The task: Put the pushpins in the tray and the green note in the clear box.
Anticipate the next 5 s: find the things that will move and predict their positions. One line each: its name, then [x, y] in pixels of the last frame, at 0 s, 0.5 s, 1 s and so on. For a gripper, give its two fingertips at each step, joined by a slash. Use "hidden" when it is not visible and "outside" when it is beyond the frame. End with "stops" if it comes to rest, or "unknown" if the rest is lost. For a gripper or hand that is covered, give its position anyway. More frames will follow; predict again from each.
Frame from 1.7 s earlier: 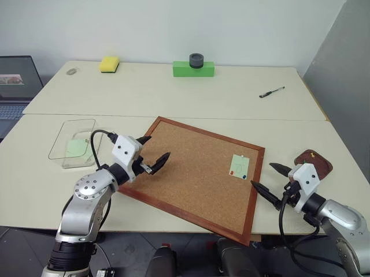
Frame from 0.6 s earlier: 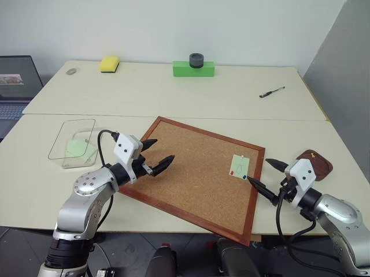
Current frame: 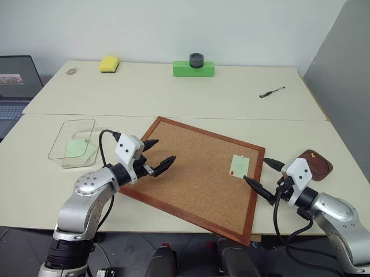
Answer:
white pushpin: [242, 156] [242, 156] [242, 156] [242, 156] [242, 156] [242, 156] [242, 154] [251, 146] hidden hidden hidden
left gripper: [159, 140]/[176, 156] [181, 151]/[190, 160] [202, 163]/[203, 164] [204, 167]/[205, 169] [203, 168]/[205, 170] stops
right gripper: [262, 159]/[243, 176] [262, 154]/[243, 170] [261, 148]/[242, 164] [256, 147]/[238, 159] [248, 151]/[237, 159] [243, 154]/[239, 158] [242, 153]/[240, 155] [251, 145]/[250, 147] [291, 153]/[289, 155] [314, 162]/[313, 164] [317, 158]/[308, 164]

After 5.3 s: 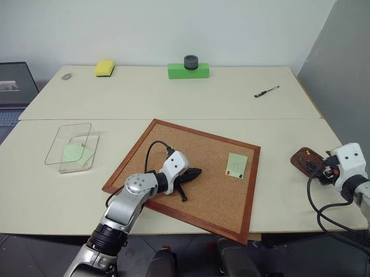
blue pushpin: [241, 176] [241, 176] [241, 176] [241, 176] [241, 176] [239, 175] [241, 176] [241, 176] [240, 172] [250, 165] [280, 163]
right gripper: [325, 152]/[304, 163] [265, 164]/[250, 176] [246, 169]/[233, 182] [247, 170]/[237, 181] [249, 171]/[241, 180] [245, 182]/[238, 192] [243, 171]/[236, 180] [240, 175]/[239, 177] [240, 170]/[239, 173] [251, 163]/[250, 166] [281, 162]/[279, 164]

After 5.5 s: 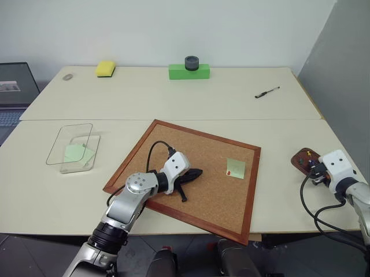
blue pushpin: [310, 161] hidden hidden [299, 159] [299, 159] [299, 159] [300, 159] hidden hidden hidden hidden
red pushpin: [228, 173] [228, 173] [228, 173] [228, 173] [227, 171] [225, 166] [223, 162] [218, 156] [211, 148] stops
green note: [236, 168] [236, 168] [235, 168] [236, 167] [235, 163] [233, 161] [231, 159] [225, 152] [218, 144] [216, 140] [218, 136]
left gripper: [202, 170]/[203, 171] [202, 170]/[203, 171] [202, 169]/[202, 171] [202, 169]/[202, 171] [200, 167]/[201, 169] [194, 162]/[196, 165] [189, 157]/[191, 160] [192, 141]/[197, 150] [204, 133]/[210, 148] [213, 129]/[219, 137] [216, 136]/[217, 138]
right gripper: [311, 160]/[309, 163] [316, 150]/[299, 161] [263, 163]/[250, 177] [234, 165]/[224, 178] [229, 166]/[221, 175] [226, 163]/[221, 170] [224, 160]/[221, 164] [219, 154]/[217, 157] [211, 146]/[210, 149] stops

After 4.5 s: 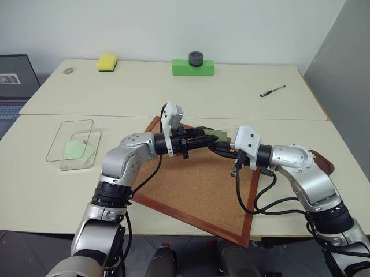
red pushpin: [209, 147] [209, 147] [206, 142] [224, 137] hidden hidden [307, 159] hidden hidden [306, 158] [306, 158]
green note: [216, 140] [218, 136] [216, 138] [214, 137] [214, 137] [216, 137] [208, 129] [148, 115] [91, 122] [67, 133] [62, 135]
left gripper: [213, 129]/[219, 137] [216, 136]/[217, 138] [213, 136]/[214, 138] [212, 136]/[213, 138] [212, 136]/[213, 138] [215, 137]/[216, 139] [206, 129]/[207, 130] [145, 113]/[147, 115] [88, 120]/[91, 122] [64, 132]/[66, 134] [54, 132]/[61, 135]
right gripper: [210, 145]/[208, 148] [210, 145]/[208, 148] [207, 140]/[205, 144] [259, 145]/[257, 148] [310, 157]/[306, 161] [313, 155]/[305, 162] [305, 133]/[287, 153] [222, 113]/[211, 137] [185, 117]/[178, 143] [177, 122]/[172, 149] [175, 125]/[170, 152]

